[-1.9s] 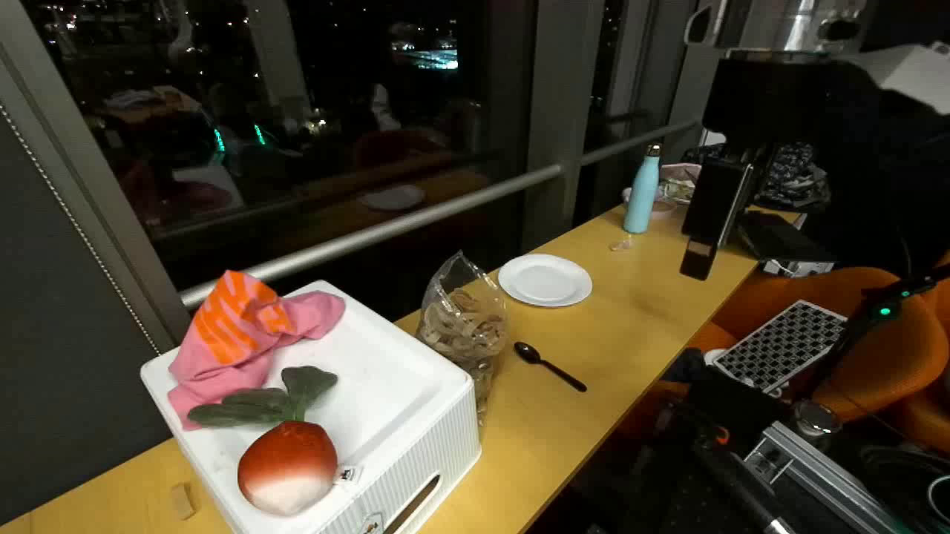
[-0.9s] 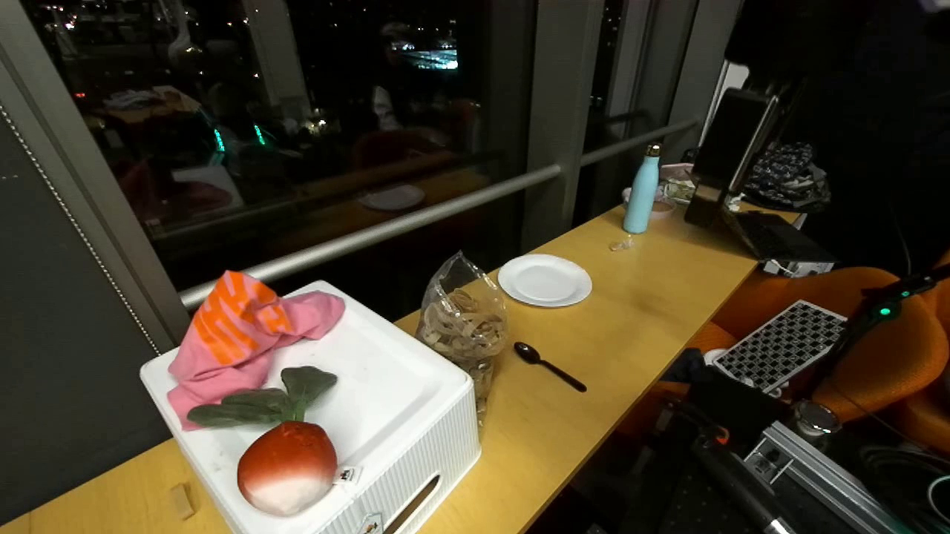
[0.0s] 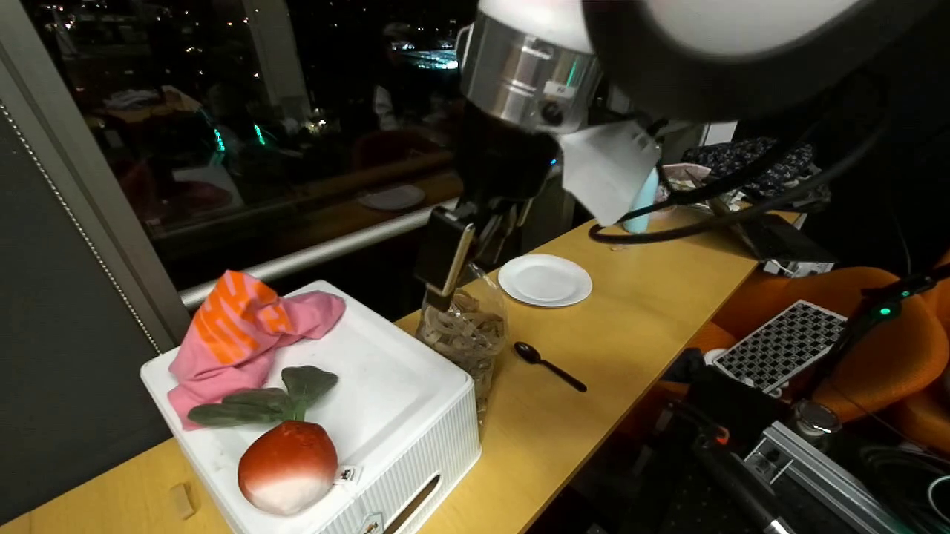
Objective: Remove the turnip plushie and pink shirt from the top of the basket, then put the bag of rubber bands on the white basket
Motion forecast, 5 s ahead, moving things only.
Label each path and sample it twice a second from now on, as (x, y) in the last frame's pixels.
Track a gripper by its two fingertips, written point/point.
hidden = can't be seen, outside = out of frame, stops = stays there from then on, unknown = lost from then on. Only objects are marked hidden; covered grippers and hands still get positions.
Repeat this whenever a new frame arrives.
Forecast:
red and white turnip plushie: (279, 445) (279, 445) (279, 445) (279, 445) (279, 445) (279, 443) (273, 430) (270, 357) (330, 209) (445, 133) (510, 188)
gripper: (486, 258)/(443, 302) (371, 314)/(323, 361) (354, 366)/(311, 416) (347, 403)/(312, 462) (339, 416)/(307, 474) (325, 437)/(309, 467) (308, 436)/(303, 443) (291, 357)/(285, 363) (344, 208)/(337, 211) (457, 129)/(452, 131) (514, 188)/(509, 191)

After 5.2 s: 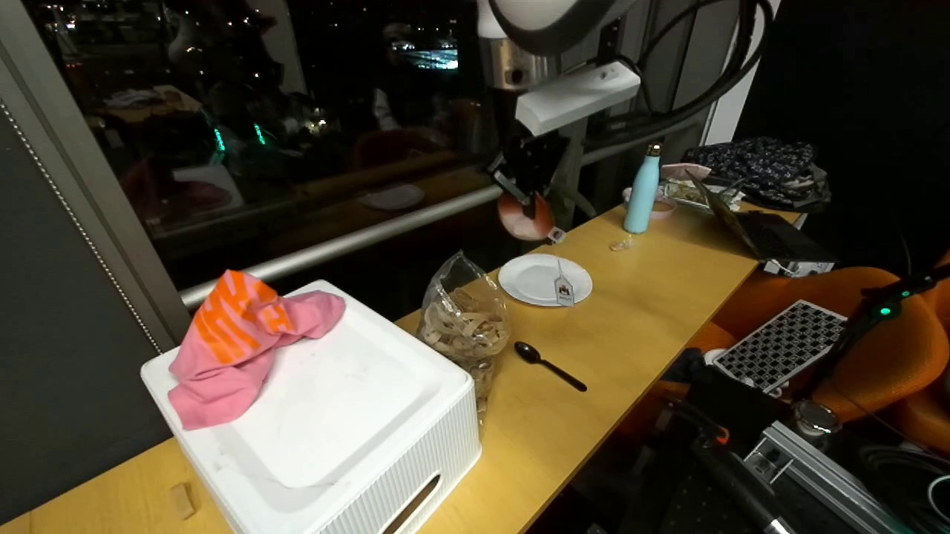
red and white turnip plushie: (534, 214) (598, 238) (601, 251) (600, 281) (600, 311) stops
gripper: (539, 211)/(534, 214) (597, 238)/(592, 241) (601, 253)/(594, 257) (608, 226)/(577, 240) (584, 157)/(534, 172) (465, 107)/(407, 121) (356, 204)/(301, 242) (349, 254)/(312, 299) (310, 268)/(273, 314) (285, 281)/(248, 325) (263, 299)/(247, 318)

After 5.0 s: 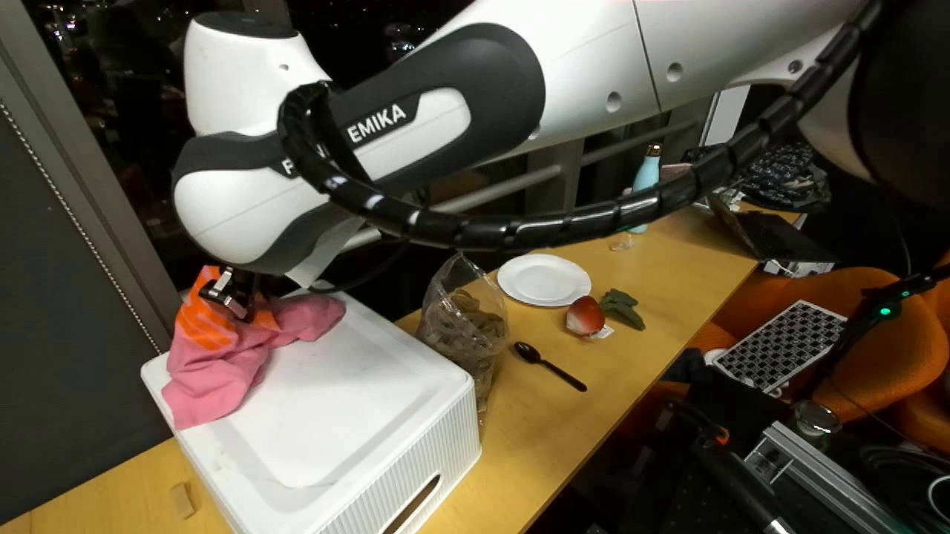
pink shirt with orange print: (237, 343) (235, 344) (238, 316) (283, 193) (426, 137) (546, 151) (576, 199) (582, 254) (573, 298) stops
gripper: (263, 299)/(247, 318) (246, 303)/(245, 305) (254, 263)/(252, 264) (296, 127)/(293, 129) (438, 56)/(436, 58) (563, 87)/(562, 89) (596, 154)/(594, 155) (602, 209)/(599, 210) (605, 213)/(579, 225) (580, 186)/(532, 203) (515, 184)/(459, 204)

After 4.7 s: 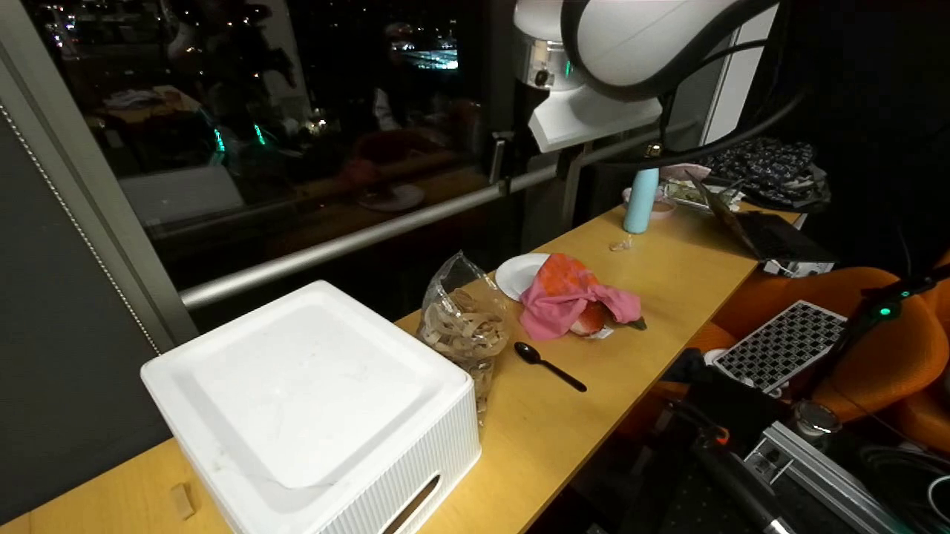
gripper: (559, 175)/(508, 193) (488, 197)/(432, 221) (441, 254)/(385, 283) (462, 260)/(408, 292) (464, 283)/(412, 315) (476, 284)/(425, 316) (521, 262)/(472, 296) (516, 259)/(466, 293) (472, 264)/(418, 299) (469, 290)/(418, 326) (464, 309)/(440, 325)

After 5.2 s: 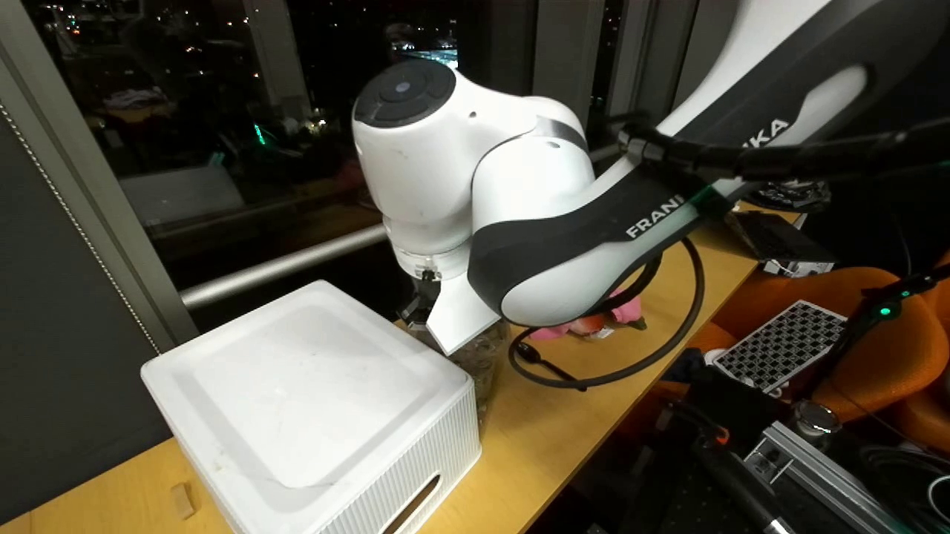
clear bag of rubber bands: (463, 346) (467, 345) (474, 338) (481, 327) (490, 313) (484, 260) (439, 236) (362, 242) (290, 265) (261, 304) (252, 324)
gripper: (460, 312)/(448, 321) (462, 311)/(461, 311) (472, 295)/(471, 295) (478, 275)/(477, 275) (491, 248)/(490, 248) (486, 184)/(486, 184) (428, 132)/(428, 132) (342, 142)/(341, 142) (249, 173)/(248, 173) (205, 215)/(204, 215) (245, 217)/(244, 217)

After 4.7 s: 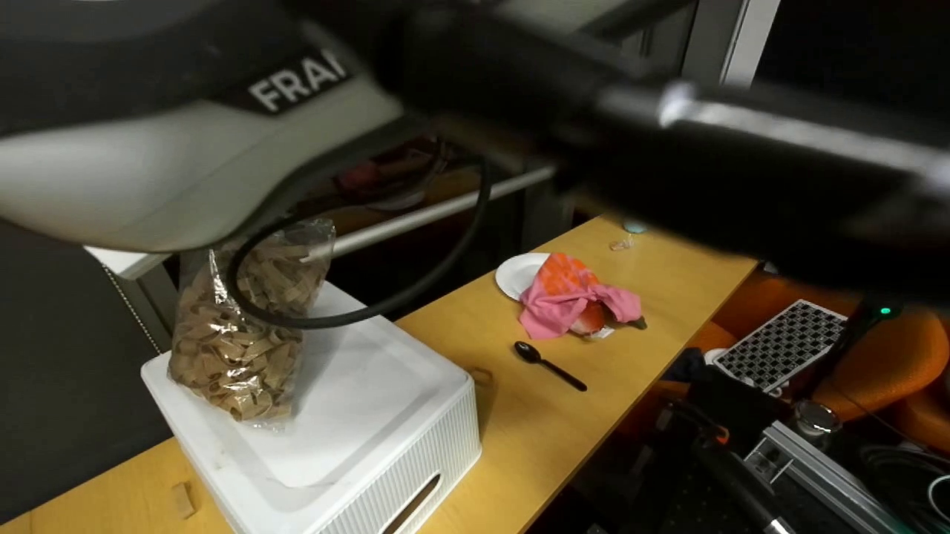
clear bag of rubber bands: (248, 322) (255, 326) (262, 330) (266, 329) (268, 304) (303, 270) (303, 276) (291, 295) (289, 301) (279, 301) (255, 302)
gripper: (220, 220)/(219, 221) (271, 229)/(270, 229) (288, 281)/(288, 281) (271, 255)/(270, 255) (270, 203)/(270, 203) (288, 173)/(288, 174) (269, 190)/(269, 191) (234, 232)/(233, 233) (235, 273)/(235, 273) (208, 281)/(207, 282) (182, 280)/(182, 281)

